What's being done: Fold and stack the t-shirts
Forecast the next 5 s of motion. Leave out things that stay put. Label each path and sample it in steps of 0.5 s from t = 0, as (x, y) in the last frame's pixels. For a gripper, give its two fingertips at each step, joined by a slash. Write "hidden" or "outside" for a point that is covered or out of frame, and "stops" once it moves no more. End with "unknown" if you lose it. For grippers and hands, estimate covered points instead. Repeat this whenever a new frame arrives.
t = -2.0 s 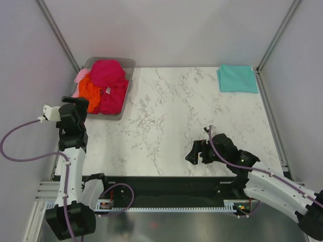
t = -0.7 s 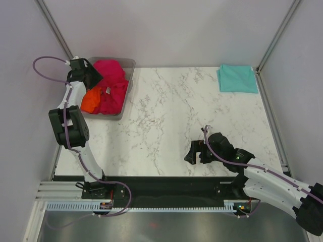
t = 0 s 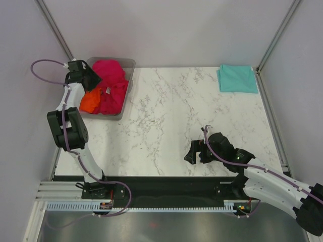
crimson t-shirt: (108, 76) (108, 76) (108, 76) (108, 76) (108, 76) (109, 76) (109, 76) (117, 59) (176, 101) (203, 147) (202, 147)
orange t-shirt: (90, 96) (89, 98) (91, 92) (91, 93) (90, 94) (90, 95) (91, 95) (99, 87) stops
robot's left gripper: (96, 86)/(102, 79) (96, 87)/(101, 81) (97, 77)/(97, 76) (96, 77)/(99, 73) (91, 78)/(98, 72) (97, 74)/(104, 70) (105, 75)/(105, 75) (118, 37)/(118, 37) (156, 47)/(167, 48) (151, 131)/(166, 133) (138, 132)/(153, 129)
robot's right gripper: (185, 158)/(198, 156) (185, 159)/(198, 157) (185, 160)/(198, 158) (185, 160)/(198, 158) (185, 160)/(198, 157) (184, 160)/(198, 157) (185, 160)/(198, 158) (185, 157)/(198, 155) (221, 108)/(239, 114) (207, 127)/(225, 131) (189, 133)/(207, 133)

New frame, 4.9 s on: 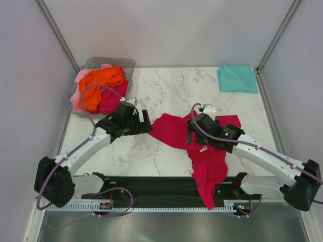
crimson t-shirt: (202, 147) (202, 147) (198, 148) (194, 150) (196, 153) (197, 153) (197, 153) (197, 149) (196, 139) (198, 138) (205, 158)
robot's left gripper: (137, 131)/(152, 129) (148, 130)/(159, 128) (148, 127)/(148, 127) (125, 126)/(125, 126) (140, 139)/(140, 139) (144, 143)/(144, 143) (145, 143)/(145, 143) (145, 143)/(145, 143) (142, 141)/(142, 141) (123, 95)/(123, 95) (69, 102)/(69, 102)
robot's right gripper: (189, 137)/(207, 137) (195, 111)/(211, 113) (199, 123)/(214, 126) (223, 122)/(232, 134) (212, 109)/(226, 117) (245, 119)/(258, 130) (242, 125)/(252, 134) (240, 125)/(242, 127) (240, 126)/(240, 126) (271, 77)/(271, 77) outside

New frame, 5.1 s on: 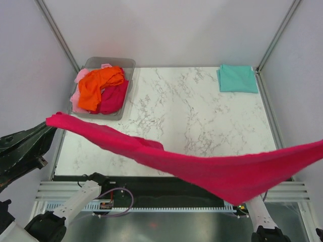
crimson t-shirt: (207, 163) (194, 144) (203, 125) (211, 123) (210, 122) (198, 120) (182, 118) (182, 118) (182, 118) (182, 118) (186, 117)
robot's left gripper: (61, 113)/(61, 113) (137, 41)/(137, 41) (143, 76)/(153, 83) (157, 91)/(169, 96) (180, 106)/(190, 106) (161, 102)/(170, 98) (146, 101)/(158, 99) (140, 138)/(152, 139) (136, 152)/(148, 151) (145, 156)/(147, 156) (142, 139)/(142, 139)
robot's right gripper: outside (272, 66)/(272, 66) (237, 83)/(253, 89) (209, 96)/(225, 99) (214, 108)/(231, 113) (215, 111)/(232, 115) (216, 112)/(233, 117) (239, 134)/(251, 146) (236, 136)/(242, 144) (236, 140)/(236, 140) (248, 125)/(250, 128)

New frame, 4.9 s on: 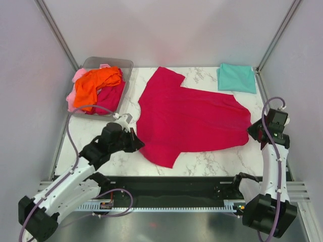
crimson t-shirt: (185, 117) (188, 120) (183, 118) (179, 115) (180, 114) (180, 113) (181, 114) (182, 117) (182, 119) (182, 122) (182, 125)
robot's left gripper: (144, 144)/(144, 144) (139, 143)/(139, 143) (141, 144)/(141, 144) (140, 144)/(140, 144) (141, 144)/(141, 144) (141, 144)/(141, 144) (137, 145)/(147, 145) (139, 168)/(152, 167) (144, 170)/(146, 170) (144, 153)/(144, 153) (141, 149)/(141, 149)
robot's right gripper: (247, 129)/(248, 130) (226, 118)/(240, 127) (229, 138)/(243, 149) (215, 111)/(229, 117) (232, 125)/(245, 135) (229, 119)/(237, 127) (232, 125)/(232, 125) (234, 128)/(234, 128) (233, 133)/(233, 133) (236, 139)/(237, 139) (234, 144)/(234, 144)

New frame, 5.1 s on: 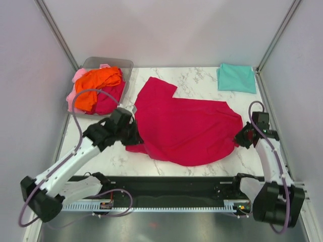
crimson t-shirt: (182, 126) (180, 120) (180, 119) (180, 119) (180, 119) (180, 120) (178, 123) (177, 127) stops
robot's left gripper: (142, 142)/(142, 142) (147, 116)/(147, 116) (128, 114)/(143, 111) (127, 143)/(139, 138) (131, 142)/(141, 136) (130, 135)/(130, 135) (123, 135)/(123, 134) (118, 130)/(131, 126) stops
robot's right gripper: (233, 140)/(233, 140) (232, 130)/(233, 131) (242, 120)/(251, 131) (231, 140)/(237, 147) (224, 139)/(230, 144) (237, 141)/(237, 141) (244, 139)/(249, 148) (229, 101)/(237, 106) (211, 104)/(218, 105) (211, 109)/(219, 110) (214, 111)/(214, 111)

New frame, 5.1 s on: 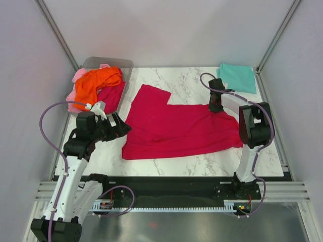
crimson t-shirt: (177, 127) (177, 127) (177, 127) (177, 127) (177, 127) (177, 128) (176, 128) (176, 128) (180, 112) (178, 111) (172, 130)
robot's left gripper: (117, 132)/(130, 128) (116, 131)/(129, 127) (115, 131)/(129, 127) (115, 132)/(129, 127) (115, 132)/(129, 128) (134, 95)/(149, 93) (138, 86)/(150, 85) (144, 90)/(144, 90) (143, 74)/(143, 74) (82, 68)/(82, 68) (61, 112)/(61, 112)
robot's right gripper: (215, 112)/(215, 112) (214, 115)/(218, 115) (216, 112)/(220, 113) (215, 112)/(217, 113) (216, 114)/(216, 114) (231, 106)/(231, 106) (228, 115)/(228, 115) (227, 116)/(227, 116) (235, 100)/(235, 100) (282, 101)/(282, 101) outside

